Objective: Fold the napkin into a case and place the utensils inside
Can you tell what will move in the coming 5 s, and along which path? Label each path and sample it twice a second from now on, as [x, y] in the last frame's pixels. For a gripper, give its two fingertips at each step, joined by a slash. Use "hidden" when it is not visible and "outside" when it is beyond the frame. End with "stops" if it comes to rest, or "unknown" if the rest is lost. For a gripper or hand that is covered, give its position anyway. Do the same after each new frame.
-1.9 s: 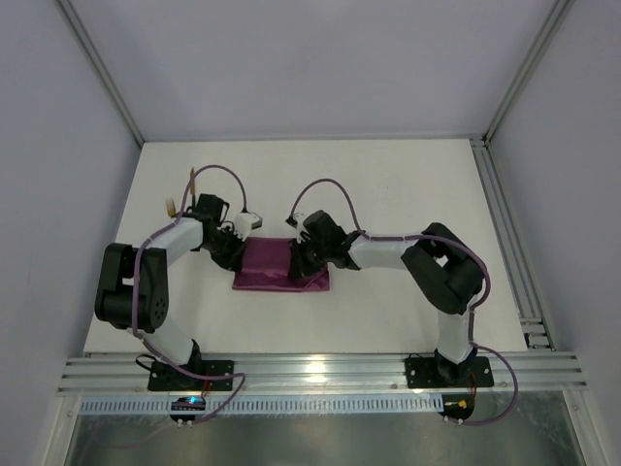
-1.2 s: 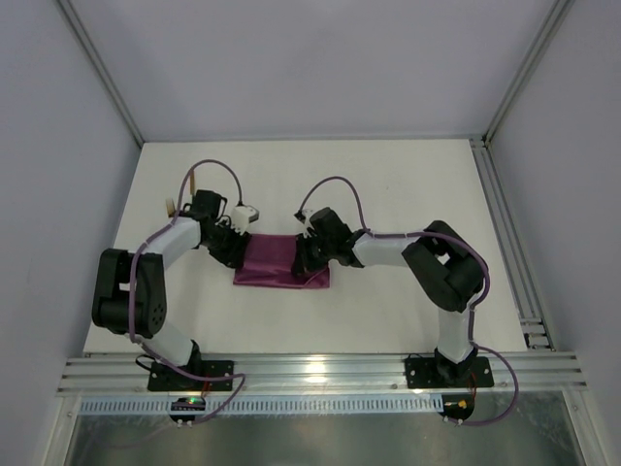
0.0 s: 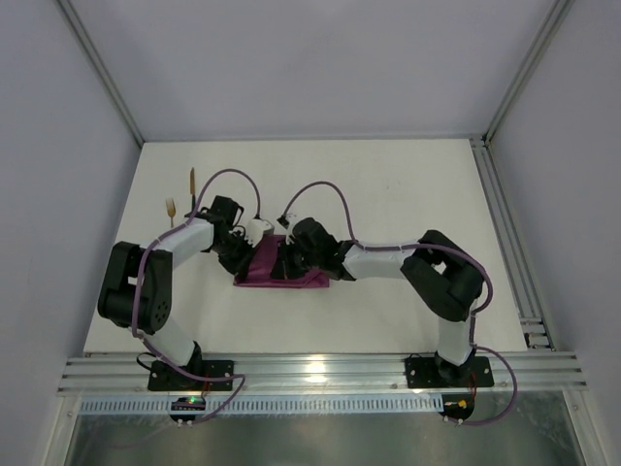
purple cloth napkin: [281, 261] [281, 262] [281, 262] [281, 261] [281, 261] [281, 260] [281, 261] [279, 264] [276, 268] [277, 273] [282, 276]
robot's left gripper: [246, 276]/[246, 277] [246, 276]/[246, 276] [246, 276]/[246, 276] [245, 275]/[247, 277] [236, 261]/[244, 267] [236, 235]/[248, 241] [241, 243]/[247, 246] [243, 255]/[243, 255] [250, 269]/[250, 269] [263, 295]/[263, 295] [270, 311]/[270, 311]
robot's right gripper: [272, 276]/[272, 276] [292, 285]/[292, 285] [309, 272]/[309, 272] [296, 269]/[296, 269] [295, 270]/[295, 270] [295, 270]/[295, 270] [295, 269]/[295, 269] [294, 268]/[294, 268] [291, 265]/[291, 265] stops

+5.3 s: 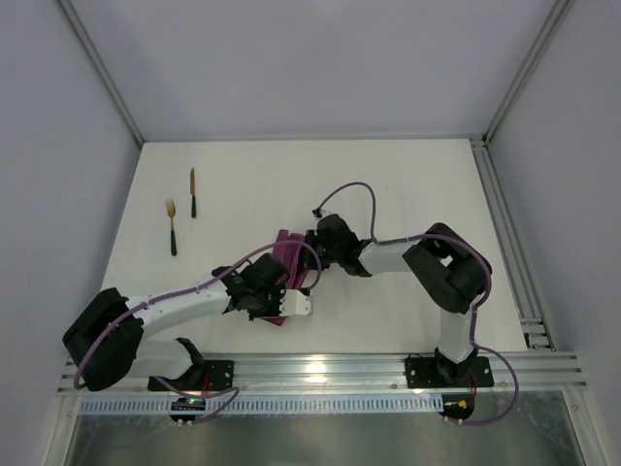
robot's left gripper: [270, 310]/[270, 310] [269, 308]/[269, 308] [269, 299]/[269, 299] [268, 298]/[268, 298] [268, 298]/[268, 298] [268, 298]/[268, 298] [268, 298]/[268, 298] [268, 298]/[268, 298] [268, 298]/[268, 298] [268, 297]/[268, 298] [269, 293]/[268, 300]
robot's right gripper: [293, 264]/[295, 264] [308, 243]/[320, 243] [290, 239]/[303, 239] [285, 224]/[298, 223] [289, 226]/[302, 225] [292, 228]/[295, 228] [288, 221]/[291, 220] [289, 225]/[295, 224] [292, 226]/[295, 225] [298, 228]/[298, 228] [310, 243]/[310, 243]

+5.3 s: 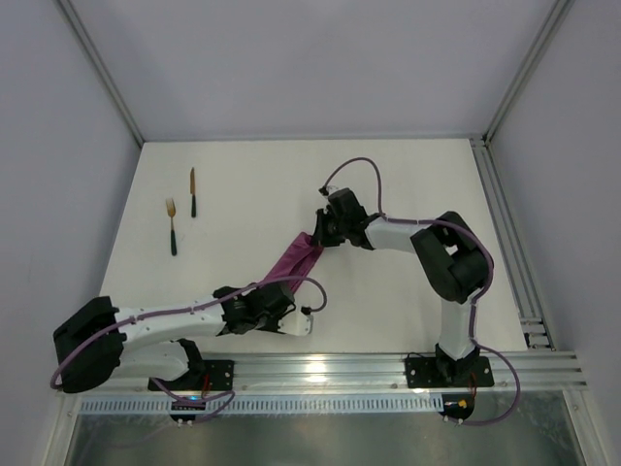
purple cloth napkin: [287, 274] [289, 274] [290, 275] [291, 275] [292, 278] [294, 280] [290, 282] [293, 282] [295, 288] [296, 295] [294, 298]
robot's left gripper: [264, 300]/[262, 314] [263, 293]/[263, 314] [271, 289]/[272, 306] [270, 313]/[270, 313] [265, 317]/[265, 317] [272, 299]/[272, 315] [273, 292]/[274, 303] [268, 305]/[268, 305] [266, 304]/[266, 304] [264, 320]/[264, 320] [271, 304]/[270, 322]
robot's right gripper: [312, 243]/[312, 243] [311, 242]/[311, 242] [311, 243]/[311, 243] [314, 245]/[314, 245] [323, 251]/[323, 251] [323, 253]/[323, 253] [324, 253]/[324, 253] [324, 253]/[324, 253] [326, 262]/[326, 262] [331, 278]/[331, 278] [331, 278]/[331, 278]

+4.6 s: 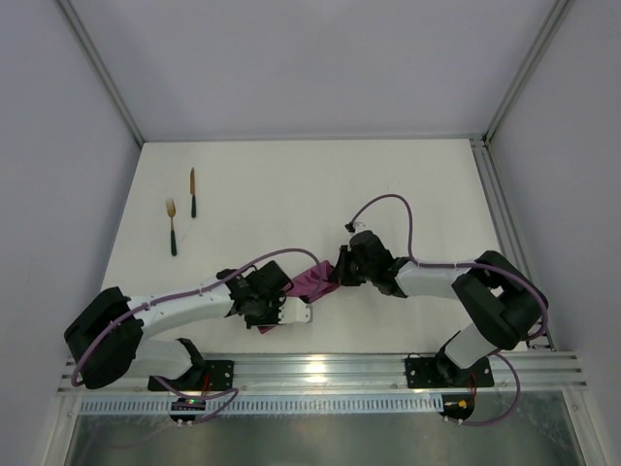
purple cloth napkin: [296, 295] [293, 299] [292, 299] [282, 278] [276, 263] [279, 267] [282, 268] [283, 268] stops
robot's left gripper: [264, 319]/[264, 320] [283, 293]/[282, 314] [299, 308]/[298, 318] [274, 274]/[272, 283] [275, 272]/[272, 289] [294, 278]/[295, 298] [302, 276]/[302, 289] [302, 280]/[302, 293] [303, 282]/[303, 291] [305, 284]/[305, 284] [308, 281]/[308, 284]
robot's right gripper: [331, 278]/[331, 278] [331, 278]/[331, 278] [329, 277]/[329, 277] [314, 280]/[314, 280] [307, 279]/[307, 279] [313, 280]/[313, 280] [314, 281]/[314, 281] [314, 281]/[314, 281] [317, 283]/[317, 283] [319, 282]/[322, 283] [325, 281]/[331, 283]

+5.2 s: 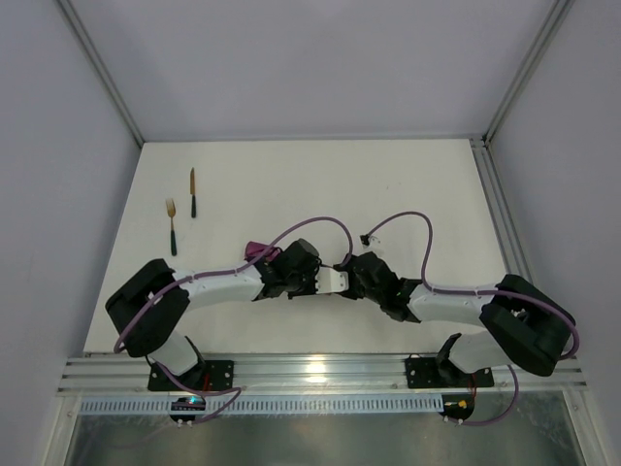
robot's left gripper: [308, 281]/[308, 285] [307, 282]/[307, 282] [306, 279]/[306, 281] [304, 275]/[304, 275] [303, 271]/[304, 276] [304, 275]/[304, 275] [304, 273]/[304, 273] stops
robot's right gripper: [325, 282]/[331, 283] [322, 280]/[329, 282] [321, 279]/[325, 281] [321, 277]/[325, 278] [317, 276]/[321, 277] [318, 278]/[321, 279] [316, 275]/[319, 276] [326, 274]/[330, 275] [320, 271]/[321, 271] [328, 268]/[328, 268] [313, 271]/[313, 271]

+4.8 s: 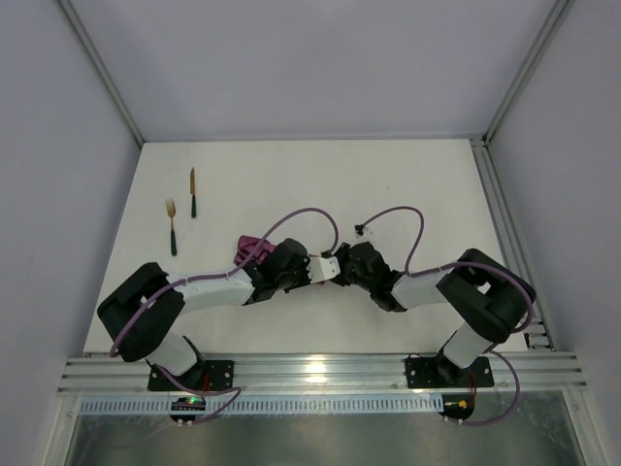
purple cloth napkin: [281, 261] [279, 261] [276, 259] [275, 259] [272, 260] [272, 261] [272, 261] [272, 264] stops
robot's left gripper: [301, 271]/[301, 271] [300, 270]/[300, 270] [297, 266]/[297, 266] [298, 265]/[298, 265] [294, 269]/[294, 269] [294, 270]/[294, 270] [294, 269]/[294, 269] [291, 270]/[291, 270] [289, 268]/[290, 272] [294, 253]/[298, 266] [290, 255]/[297, 267]
robot's right gripper: [316, 267]/[316, 267] [309, 272]/[309, 272] [301, 269]/[301, 269] [301, 262]/[301, 262] [300, 256]/[300, 256] [303, 258]/[304, 259] [303, 261]/[306, 262] [294, 254]/[299, 258] stops

